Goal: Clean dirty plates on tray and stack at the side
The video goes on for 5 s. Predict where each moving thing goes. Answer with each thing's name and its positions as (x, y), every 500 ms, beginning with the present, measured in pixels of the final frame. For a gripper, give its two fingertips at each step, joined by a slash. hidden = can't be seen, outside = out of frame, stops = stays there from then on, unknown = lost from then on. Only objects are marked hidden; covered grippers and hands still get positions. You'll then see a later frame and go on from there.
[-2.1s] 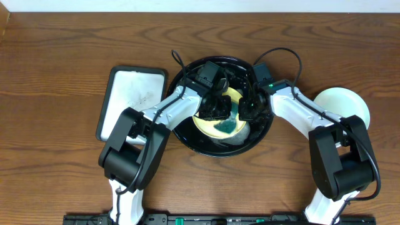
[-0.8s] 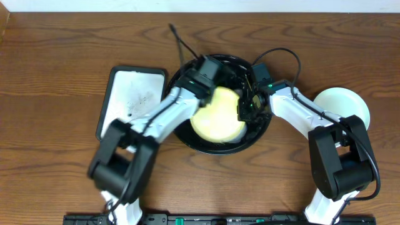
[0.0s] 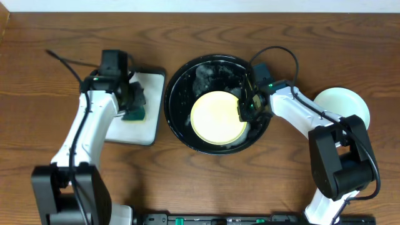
yellow plate: (219, 117) (221, 106) (229, 93) (230, 103) (229, 104) (229, 104) (229, 104) (229, 104) (228, 104) (226, 105) (223, 106)
green and yellow sponge: (134, 106) (138, 117) stops
robot's left gripper: (131, 104)/(134, 103) (126, 114)/(147, 105) stops
robot's right gripper: (244, 115)/(244, 115) (246, 93)/(246, 93) (248, 84)/(248, 84) (239, 90)/(239, 90) (238, 90)/(238, 90) (238, 90)/(238, 90) (238, 90)/(238, 90) (238, 90)/(238, 90) (238, 89)/(238, 89) (234, 91)/(234, 91) (233, 92)/(233, 92)

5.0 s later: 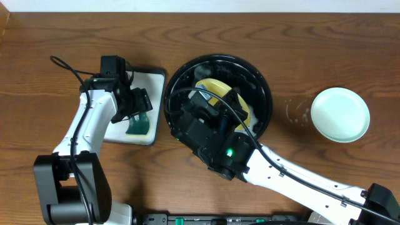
yellow plate: (223, 106) (226, 106) (237, 104) (275, 97) (313, 90) (337, 91) (339, 104) (341, 114) stops
robot's right gripper: (233, 92)/(233, 92) (232, 92)/(232, 92) (250, 91)/(250, 91) (257, 93)/(257, 93) (330, 88)/(330, 88) (367, 121)/(367, 121) (351, 101)/(361, 113) (283, 102)/(313, 95) (289, 121)/(323, 115) (295, 135)/(333, 128) (287, 132)/(321, 126)

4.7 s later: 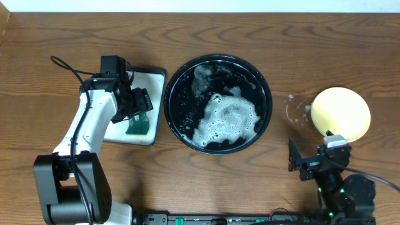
robot's left gripper: (127, 114)/(149, 105) (127, 114)/(149, 105) (127, 114)/(149, 105) (127, 114)/(149, 105) (127, 114)/(149, 105) (127, 114)/(149, 105) (109, 110)/(134, 101) (98, 121)/(125, 114) (106, 127)/(132, 123) (114, 129)/(139, 125) (114, 129)/(139, 125)
robot's right gripper: (290, 138)/(325, 132) (286, 131)/(321, 125) stops

